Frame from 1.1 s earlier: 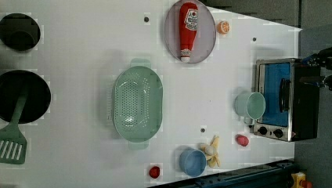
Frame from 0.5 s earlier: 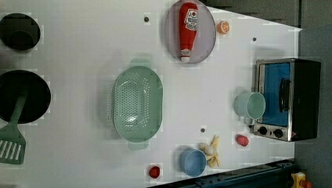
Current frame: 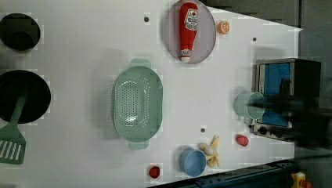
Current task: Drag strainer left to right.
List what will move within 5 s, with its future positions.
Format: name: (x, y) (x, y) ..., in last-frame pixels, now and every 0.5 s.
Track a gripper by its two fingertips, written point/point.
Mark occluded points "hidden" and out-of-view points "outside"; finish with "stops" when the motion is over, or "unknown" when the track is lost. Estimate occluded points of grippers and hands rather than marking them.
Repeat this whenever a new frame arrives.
green oval strainer: (136, 104) (136, 104) (136, 104) (136, 104) (140, 107) (140, 107) (161, 107) (180, 101) (199, 97) (214, 97) (223, 99)
black robot gripper: (247, 104)/(270, 130) (161, 118)/(178, 144) (141, 107)/(149, 134) (134, 105)/(139, 130) (140, 105)/(143, 129) (144, 96)/(146, 121) (167, 95)/(168, 118) (185, 91)/(186, 113) (203, 87)/(204, 108) (217, 88)/(217, 108) (225, 89)/(226, 109)

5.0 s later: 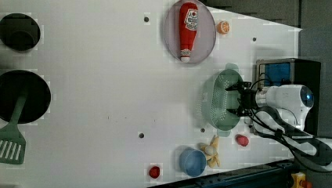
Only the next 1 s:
black robot gripper: (225, 89)/(226, 110) (252, 91)/(258, 113) (276, 93)/(288, 116)

